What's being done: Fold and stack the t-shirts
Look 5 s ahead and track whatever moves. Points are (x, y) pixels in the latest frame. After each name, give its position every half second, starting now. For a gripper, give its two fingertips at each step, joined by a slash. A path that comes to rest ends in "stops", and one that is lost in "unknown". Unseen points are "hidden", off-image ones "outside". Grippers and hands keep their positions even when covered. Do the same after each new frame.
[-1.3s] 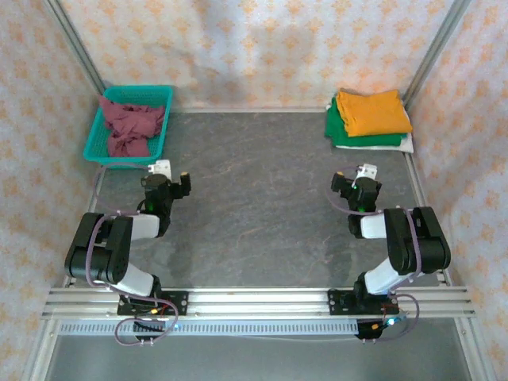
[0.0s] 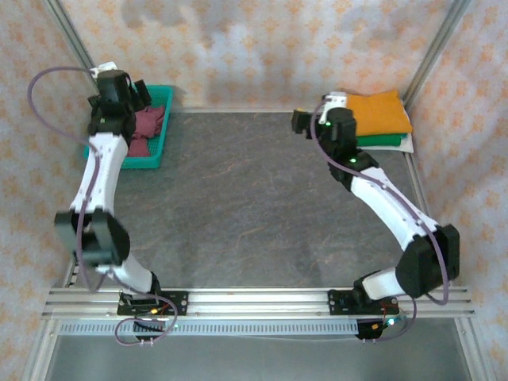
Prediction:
maroon t-shirt: (131, 126) (131, 126) (132, 127) (139, 128) (173, 132) (206, 141) (233, 168) (261, 196) (267, 202) (271, 201) (264, 198)
robot's left gripper: (104, 99)/(135, 88) (118, 127)/(143, 120) (128, 134)/(135, 131) (124, 120)/(124, 120) (126, 51)/(126, 51) (200, 83)/(200, 83) (240, 147)/(254, 149) (230, 179)/(246, 182) (230, 225)/(244, 229) (244, 230)/(253, 233) (237, 214)/(237, 214)
robot's right gripper: (301, 111)/(331, 113) (295, 143)/(324, 143) (293, 145)/(322, 146) (293, 142)/(322, 142) (286, 127)/(315, 127) (292, 115)/(319, 119) (298, 148)/(324, 151) (283, 170)/(306, 171) (290, 172)/(293, 172) (303, 149)/(305, 149) (276, 189)/(289, 186)

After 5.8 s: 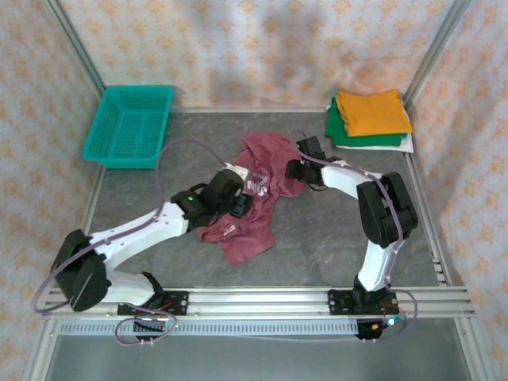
maroon t-shirt: (253, 196) (253, 196) (250, 186) (261, 194) (271, 202) (282, 210) (282, 210) (282, 210) (287, 208) (282, 206) (277, 204)
robot's left gripper: (232, 193)/(246, 198) (243, 220)/(243, 220) (215, 174)/(215, 174) (176, 125)/(176, 125) (202, 115)/(213, 119) (222, 179)/(235, 184) (238, 242)/(249, 251) (242, 244)/(242, 244) (223, 209)/(223, 209) (213, 191)/(213, 191) (202, 183)/(202, 183)
robot's right gripper: (291, 171)/(306, 174) (291, 173)/(293, 173) (300, 150)/(300, 150) (338, 119)/(338, 119) (332, 121)/(332, 121) (308, 146)/(324, 150) (315, 161)/(331, 165) (314, 159)/(331, 164) (319, 166)/(334, 173) (314, 178)/(325, 183) (319, 180)/(319, 180)

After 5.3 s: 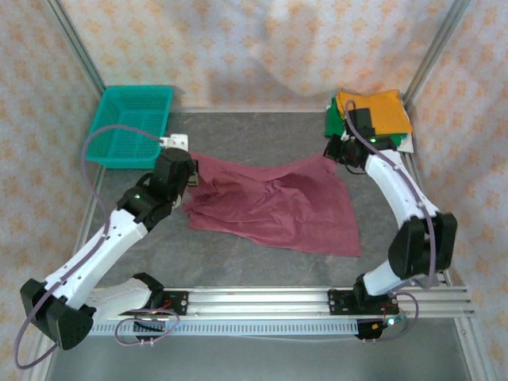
maroon t-shirt: (274, 202) (264, 168) (260, 160) (262, 176) (263, 181) (263, 181) (263, 181) (262, 180) stops
robot's left gripper: (184, 159)/(184, 159) (133, 120)/(133, 120) (96, 87)/(96, 87) (194, 67)/(195, 67) (186, 89)/(211, 96) (201, 144)/(206, 144) (202, 167)/(202, 167) (199, 172)/(199, 171) (191, 151)/(191, 151) (195, 154)/(195, 154) (199, 199)/(199, 199)
robot's right gripper: (332, 153)/(332, 153) (396, 126)/(396, 126) (431, 108)/(431, 108) (344, 92)/(345, 92) (322, 95)/(348, 102) (328, 141)/(328, 141) (314, 166)/(314, 166) (307, 171)/(307, 171) (298, 172)/(298, 172) (300, 154)/(310, 158) (304, 155)/(328, 161)

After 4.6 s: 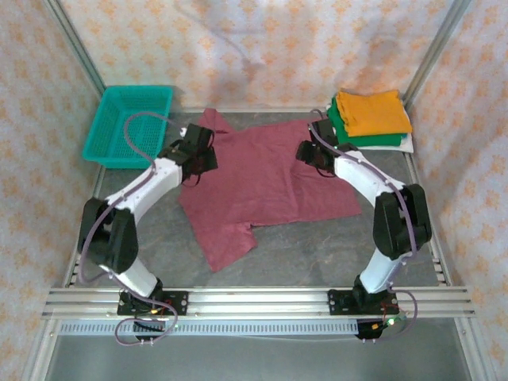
robot's left gripper: (204, 161)/(204, 161) (196, 195)/(196, 195) (188, 176)/(188, 176) (171, 235)/(191, 227) (181, 253)/(195, 248) (189, 249)/(190, 249) (186, 238)/(186, 238) (186, 238)/(186, 238) (183, 235)/(183, 235) (176, 239)/(176, 239) (173, 207)/(173, 207)
robot's right gripper: (303, 153)/(316, 158) (304, 156)/(330, 162) (310, 156)/(336, 162) (313, 186)/(340, 190) (312, 191)/(339, 196) (315, 191)/(342, 198) (343, 207)/(359, 219) (340, 220)/(349, 227) (344, 221)/(344, 221) (348, 227)/(348, 227) (349, 206)/(349, 206)

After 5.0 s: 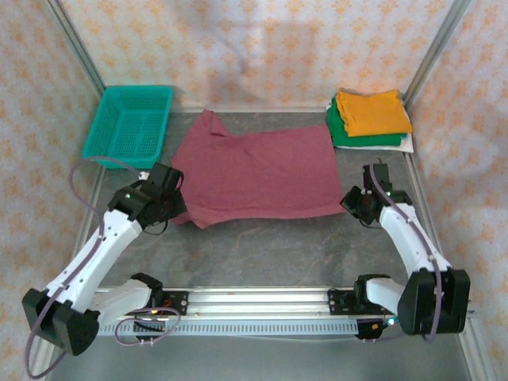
robot's left gripper: (173, 207)/(173, 207) (176, 183)/(176, 183) (177, 173)/(177, 173) (175, 149)/(186, 148) (172, 171)/(186, 169) (176, 188)/(187, 184) (152, 193)/(162, 186) (157, 201)/(167, 193) stops
robot's right gripper: (349, 206)/(349, 206) (346, 190)/(347, 190) (344, 183)/(344, 183) (339, 162)/(343, 165) (326, 175)/(334, 178) (249, 179)/(258, 175) (199, 183)/(207, 175) (196, 187)/(200, 182) (203, 174)/(203, 174) (213, 160)/(213, 160) (219, 156)/(219, 156)

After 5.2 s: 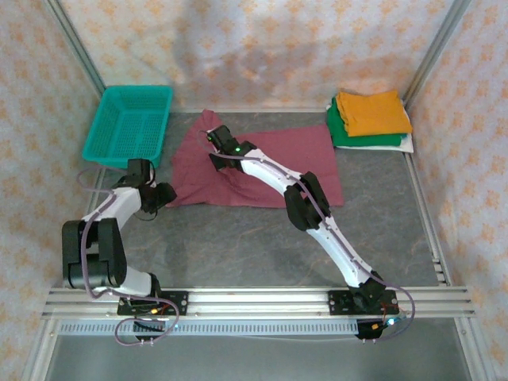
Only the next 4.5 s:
maroon t-shirt: (252, 164) (252, 164) (251, 164) (250, 164) (247, 164) (242, 171) stops
robot's left gripper: (161, 203)/(172, 196) (168, 193)/(168, 193) (150, 189)/(164, 183) (166, 187)/(177, 182) (166, 195)/(174, 190) (162, 211)/(170, 206) (159, 210)/(167, 205) (157, 207)/(166, 203) stops
robot's right gripper: (221, 155)/(221, 155) (222, 156)/(222, 156) (221, 153)/(232, 149) (228, 150)/(238, 148) (266, 179)/(273, 179) (283, 186)/(291, 187) (245, 188)/(252, 180) (250, 200)/(254, 192) (252, 196)/(255, 190) (254, 195)/(257, 189)

